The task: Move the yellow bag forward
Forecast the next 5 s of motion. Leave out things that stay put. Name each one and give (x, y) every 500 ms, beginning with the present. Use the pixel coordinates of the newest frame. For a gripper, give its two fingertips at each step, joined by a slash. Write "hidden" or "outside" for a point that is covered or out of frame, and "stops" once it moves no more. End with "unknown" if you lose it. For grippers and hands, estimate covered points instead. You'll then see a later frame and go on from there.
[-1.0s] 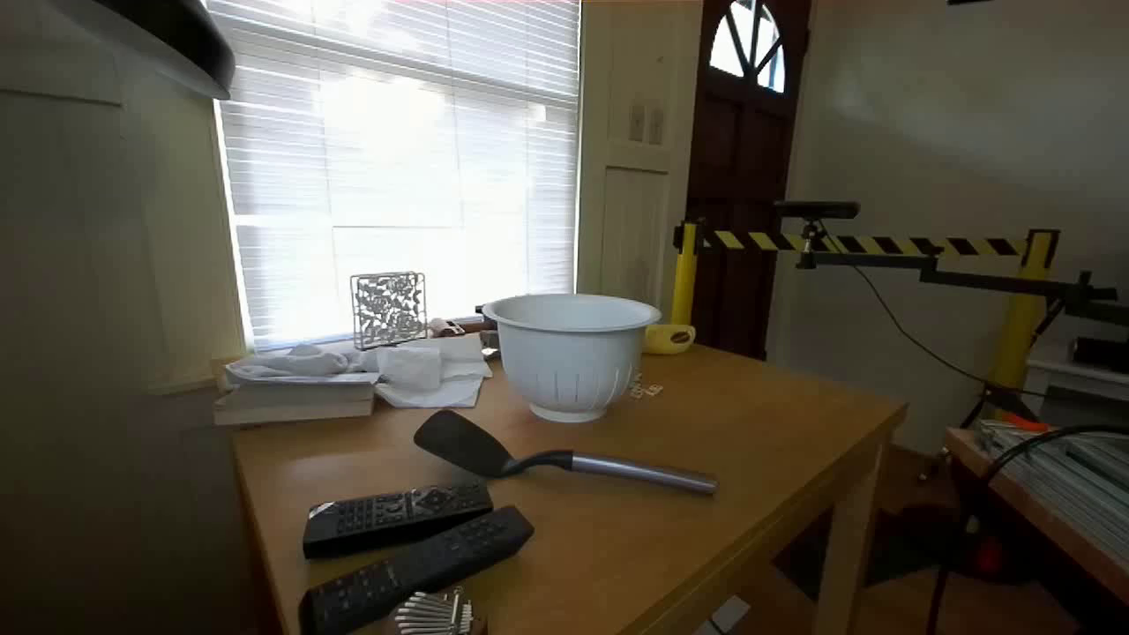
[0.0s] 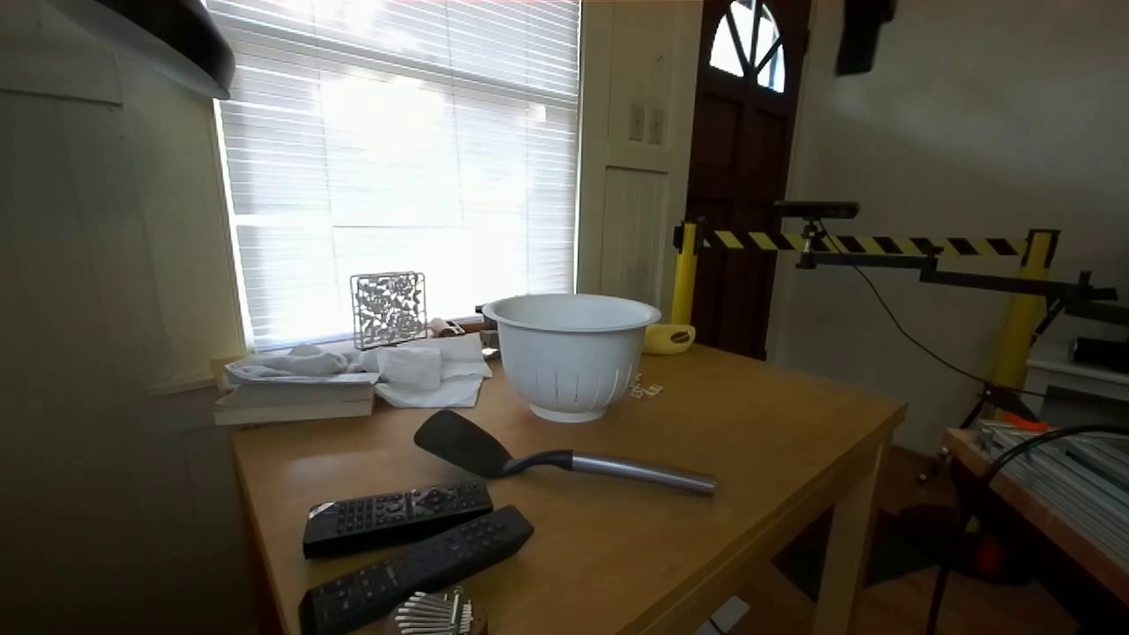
gripper: (848, 70)/outside (718, 172)/(662, 150) (701, 214)/(648, 206) (693, 246)/(643, 245) (688, 246)/(638, 246) (663, 277)/(618, 277) (666, 290)/(623, 295) (650, 289)/(610, 292) (655, 302)/(624, 304) (652, 324)/(628, 327) (652, 328)/(631, 332)

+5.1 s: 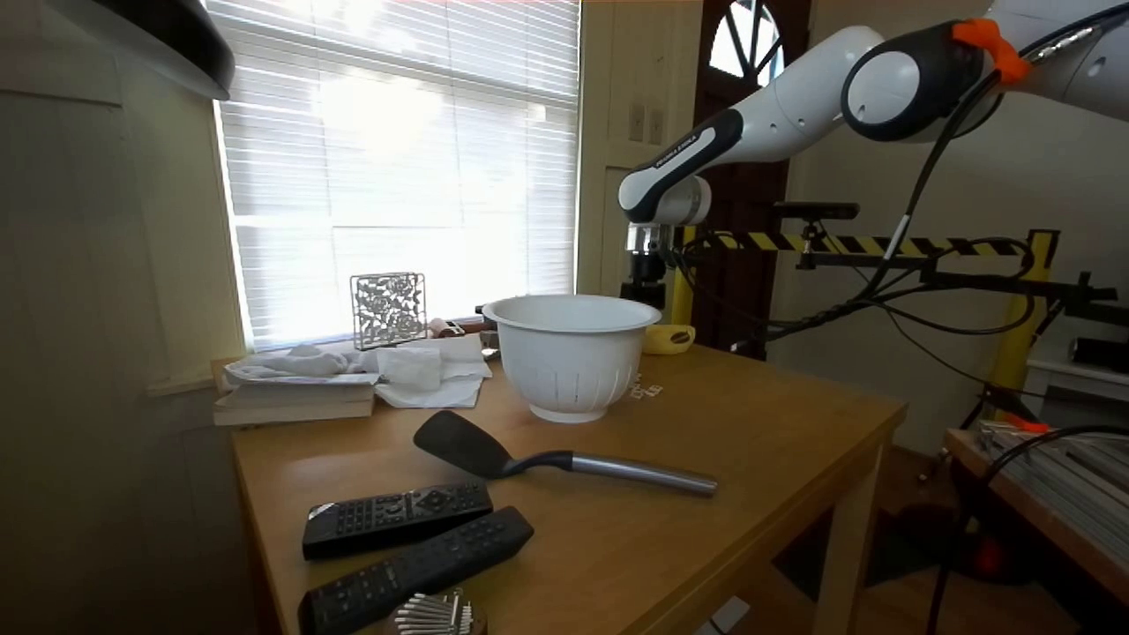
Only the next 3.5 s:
yellow bag: (663, 339) (662, 340) (663, 341) (668, 344) (682, 353) (700, 367) (723, 385) (746, 401)
gripper: (653, 329)/(632, 333) (654, 342)/(643, 345) (656, 346)/(655, 346) (676, 343)/(675, 344) (707, 351)/(707, 351) (723, 385)/(723, 385) (747, 403)/(747, 403) (789, 431)/(790, 432)

